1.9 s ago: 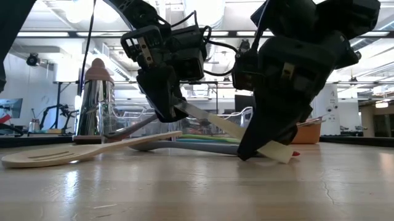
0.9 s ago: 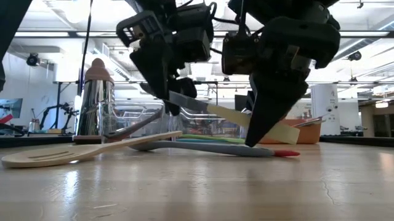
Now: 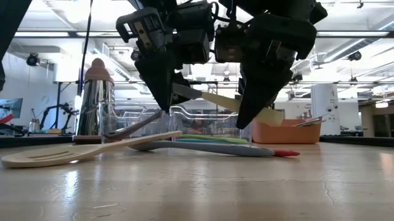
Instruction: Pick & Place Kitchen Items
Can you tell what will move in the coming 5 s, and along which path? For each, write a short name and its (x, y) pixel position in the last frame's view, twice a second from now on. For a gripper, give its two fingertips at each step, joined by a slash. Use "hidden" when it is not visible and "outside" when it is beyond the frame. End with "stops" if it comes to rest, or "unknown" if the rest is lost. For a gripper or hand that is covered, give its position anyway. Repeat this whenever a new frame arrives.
knife with cream handle: (217, 101) (217, 101) (218, 102) (220, 103) (223, 103) (236, 96) (257, 68) hidden hidden hidden hidden
robot's left gripper: (163, 109)/(162, 108) (159, 109)/(159, 109) (164, 107)/(160, 102) (170, 103)/(169, 103) (168, 104)/(168, 104) (185, 101)/(185, 101) (223, 92)/(223, 92) (227, 33)/(226, 33) (217, 10)/(217, 10) stops
robot's right gripper: (242, 125)/(241, 125) (244, 125)/(244, 126) (248, 127)/(248, 128) (248, 127)/(248, 128) (235, 82)/(233, 95) (285, 35)/(282, 48) (333, 25)/(331, 40) (327, 31)/(326, 45) outside/(294, 10) outside outside

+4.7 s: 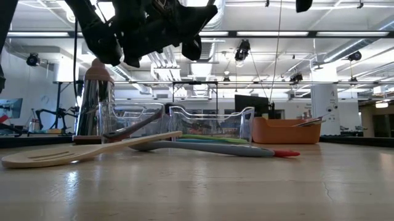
knife with cream handle: hidden hidden hidden hidden hidden hidden hidden (281, 20) (287, 64) (283, 88) (286, 102)
robot's left gripper: (215, 10)/(214, 10) (214, 9)/(214, 9) (214, 8)/(214, 8) (215, 7)/(215, 7) (214, 7)/(214, 7) (218, 16)/(214, 9) (225, 31)/(215, 12) (224, 34)/(215, 13) (224, 37)/(214, 17) (224, 40)/(214, 21) (223, 41)/(214, 21)
robot's right gripper: outside outside outside outside outside outside outside (272, 28)/(272, 28) (283, 72)/(283, 72) (288, 97)/(289, 97) (289, 110)/(289, 110)

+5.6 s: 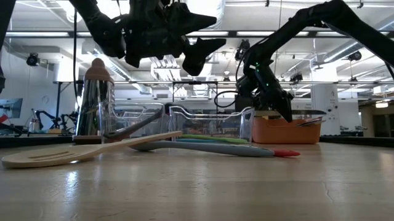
knife with cream handle: (288, 113) (289, 114) (289, 114) (291, 116) (291, 118) (292, 122) (292, 125) stops
robot's left gripper: (223, 42)/(214, 23) (223, 42)/(214, 22) (223, 42)/(214, 22) (223, 41)/(214, 22) (223, 41)/(214, 22) (223, 41)/(214, 22) (223, 41)/(214, 22) (223, 41)/(214, 22) (223, 44)/(214, 26) (207, 54)/(199, 36) (192, 81)/(186, 67)
robot's right gripper: (291, 121)/(291, 121) (293, 122)/(293, 122) (293, 123)/(293, 123) (295, 125)/(295, 125) (294, 126)/(294, 126) (292, 126)/(293, 126) (282, 115)/(284, 115) (264, 80)/(266, 80) (258, 41)/(259, 43) (240, 66)/(241, 68) (236, 111)/(238, 112)

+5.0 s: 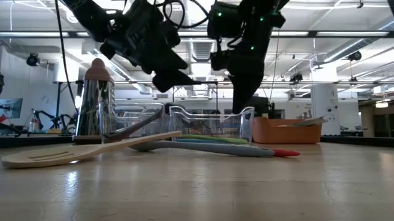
red silicone spatula: (251, 151) (251, 151) (250, 151) (250, 150) (252, 145) (254, 142) (254, 83) (231, 10) (231, 6) stops
robot's left gripper: (192, 81)/(186, 67) (163, 93)/(161, 84) (159, 88)/(156, 78) (159, 88)/(156, 78) (159, 88)/(156, 78) (162, 84)/(160, 73) (170, 76)/(168, 64) (196, 53)/(195, 38) (222, 31)/(221, 16) (233, 22)/(233, 7) (239, 17)/(239, 9)
robot's right gripper: (236, 111)/(238, 112) (227, 135)/(228, 133) (221, 146)/(224, 149) (224, 162)/(227, 158) (225, 160)/(226, 159) (225, 155)/(226, 155) (223, 87)/(223, 87) outside outside outside outside

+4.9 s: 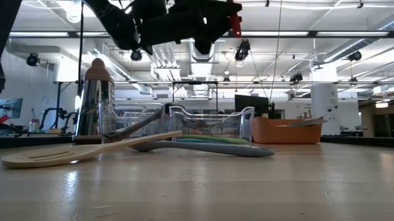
red silicone spatula: (231, 3) (225, 6) (219, 8) (213, 11) (209, 37) (207, 70) (207, 102) (207, 113) (210, 117) (213, 121) (213, 130)
robot's left gripper: (239, 18)/(239, 7) (240, 14)/(239, 12) (239, 24)/(238, 22) (209, 39)/(209, 38) (183, 53)/(183, 53) (188, 87)/(188, 87) (184, 111)/(184, 112) (188, 116)/(187, 117) (187, 125)/(186, 126) stops
robot's right gripper: outside outside outside outside (288, 17)/(286, 26) (294, 35)/(292, 43) (294, 34)/(292, 42) (293, 35)/(291, 43) (290, 33)/(288, 40) (287, 30)/(285, 38) (287, 30)/(286, 38)

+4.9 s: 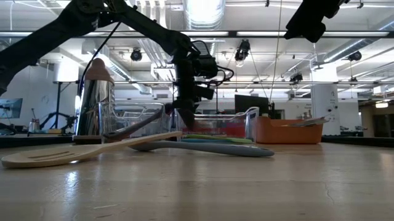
red silicone spatula: (213, 128) (214, 138) stops
slotted wooden spoon: (86, 151) (86, 151) (86, 151) (86, 151) (86, 151) (86, 151) (86, 151) (90, 152) (132, 152) (186, 152) (188, 154)
gray serving spoon: (201, 148) (201, 148) (201, 148) (201, 148) (201, 148) (201, 148) (201, 148) (201, 148) (204, 145) (208, 142) (203, 151)
robot's left gripper: (188, 126)/(187, 128) (186, 106)/(184, 110) (181, 49)/(183, 51) (151, 16)/(152, 6) (102, 74)/(102, 62) (102, 124)/(107, 112) (113, 131)/(119, 122) (111, 152)/(118, 143) (129, 158)/(134, 147) (154, 176)/(155, 176) (158, 157)/(158, 156)
robot's right gripper: (287, 30)/(286, 38) (287, 30)/(285, 38) (286, 30)/(285, 37) (283, 27)/(282, 33) (280, 23)/(278, 29) (279, 24)/(277, 29) (278, 23)/(277, 29) (278, 23)/(277, 28) (278, 23)/(276, 29) (280, 30)/(278, 34) (282, 38)/(281, 43)

